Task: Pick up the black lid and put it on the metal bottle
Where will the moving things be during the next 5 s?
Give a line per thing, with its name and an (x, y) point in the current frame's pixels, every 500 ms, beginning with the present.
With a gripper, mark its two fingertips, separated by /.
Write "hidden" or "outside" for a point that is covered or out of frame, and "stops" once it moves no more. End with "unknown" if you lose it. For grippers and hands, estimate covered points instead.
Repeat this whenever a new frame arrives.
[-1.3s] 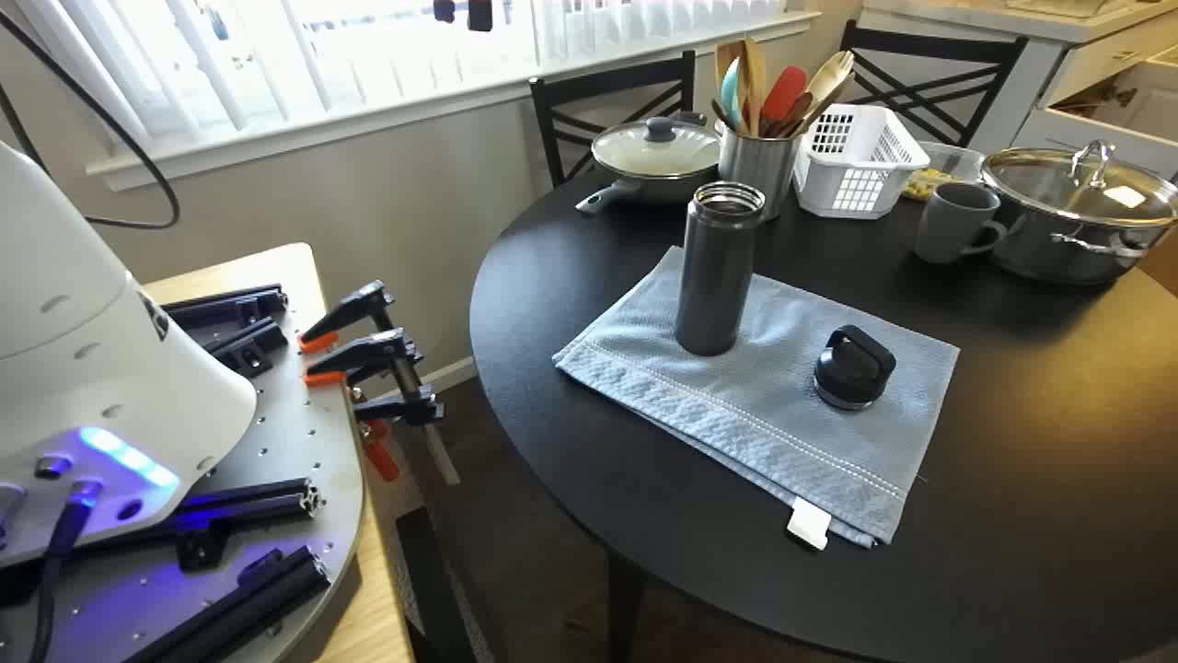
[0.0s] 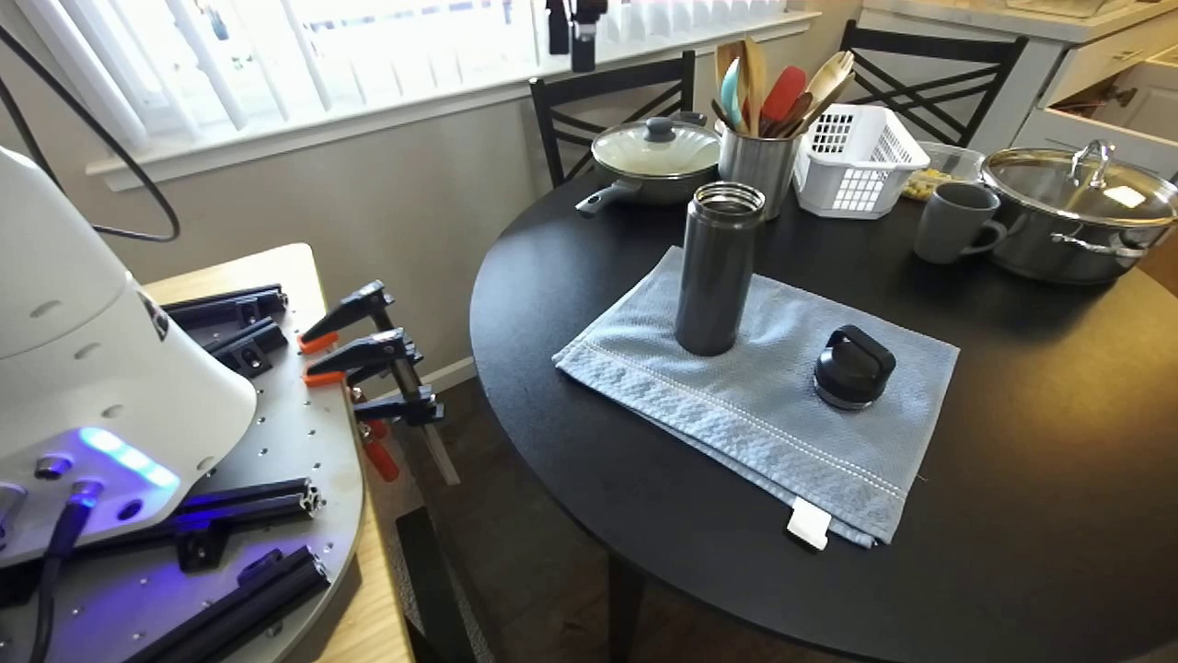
black bottle lid: (854, 367) (854, 367) (854, 367) (854, 367) (854, 367) (854, 367) (854, 367) (854, 367) (855, 366) (862, 361) (901, 330)
gripper: (584, 73)/(563, 58) (694, 139)/(691, 110) (825, 214)/(844, 169) (824, 308)/(869, 262) (830, 307)/(875, 260) (869, 371)/(920, 327) (883, 364)/(932, 323) (867, 339)/(914, 301) (849, 361)/(889, 328) (868, 351)/(887, 335) (870, 347)/(881, 339)

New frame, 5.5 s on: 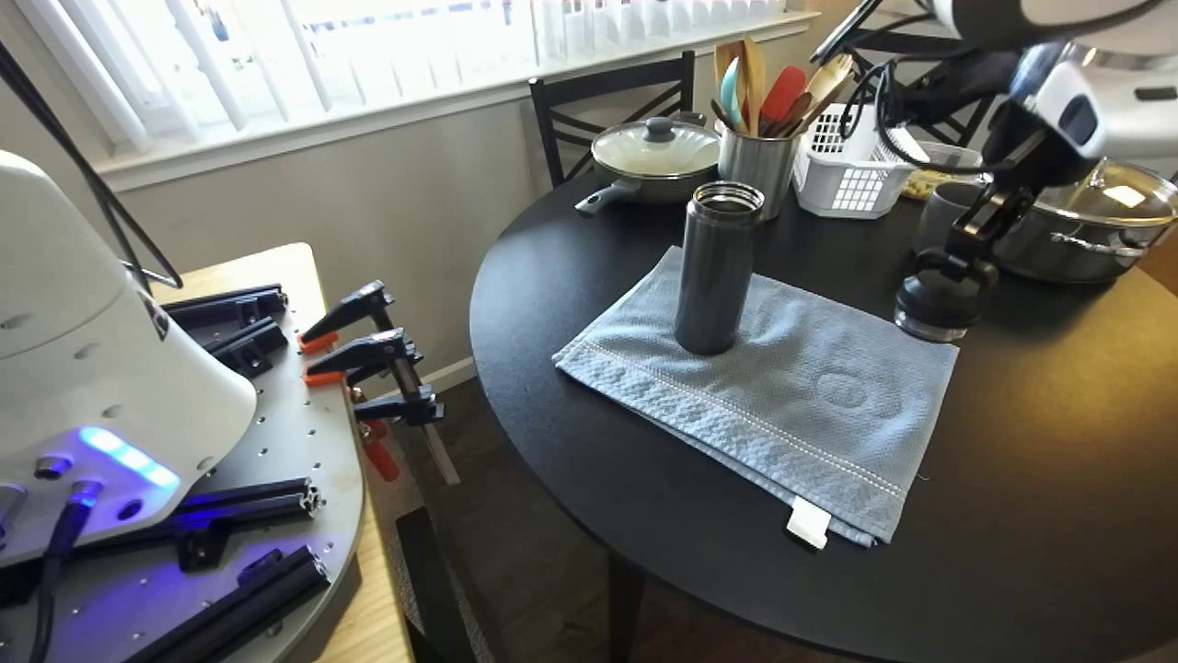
black bottle lid: (942, 296) (958, 152) (865, 24) (750, 72) (733, 127) (735, 142) (738, 144) (725, 158) (727, 158) stops
gripper: (951, 278)/(962, 268) (978, 121)/(985, 109) outside (750, 45)/(747, 35) (736, 105)/(733, 94) (741, 116)/(739, 104) (742, 120)/(740, 107) (728, 135)/(727, 122) (730, 136)/(730, 123) (739, 136)/(740, 124) (740, 137)/(741, 125)

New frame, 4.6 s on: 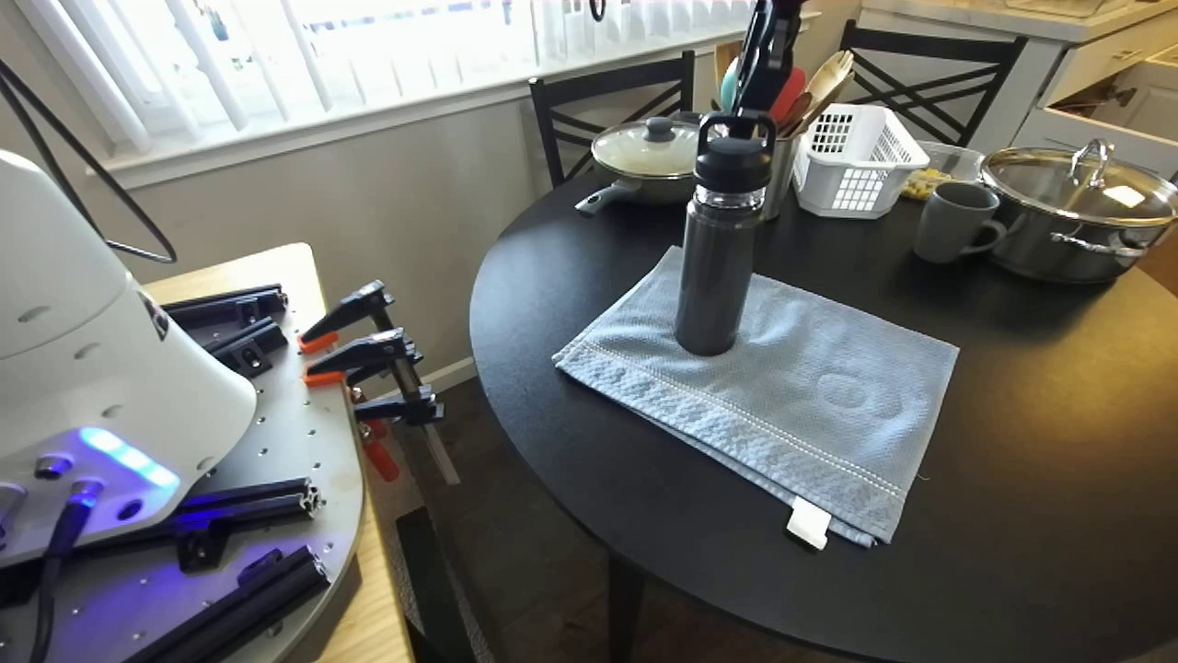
gripper: (739, 137)/(740, 125) (742, 136)/(743, 124) (744, 140)/(746, 128) (743, 139)/(745, 126) (741, 141)/(743, 128) (733, 146)/(735, 134) (752, 152)/(755, 139) (744, 151)/(746, 139) (742, 155)/(745, 136) (744, 164)/(750, 121) (777, 141)/(772, 94)

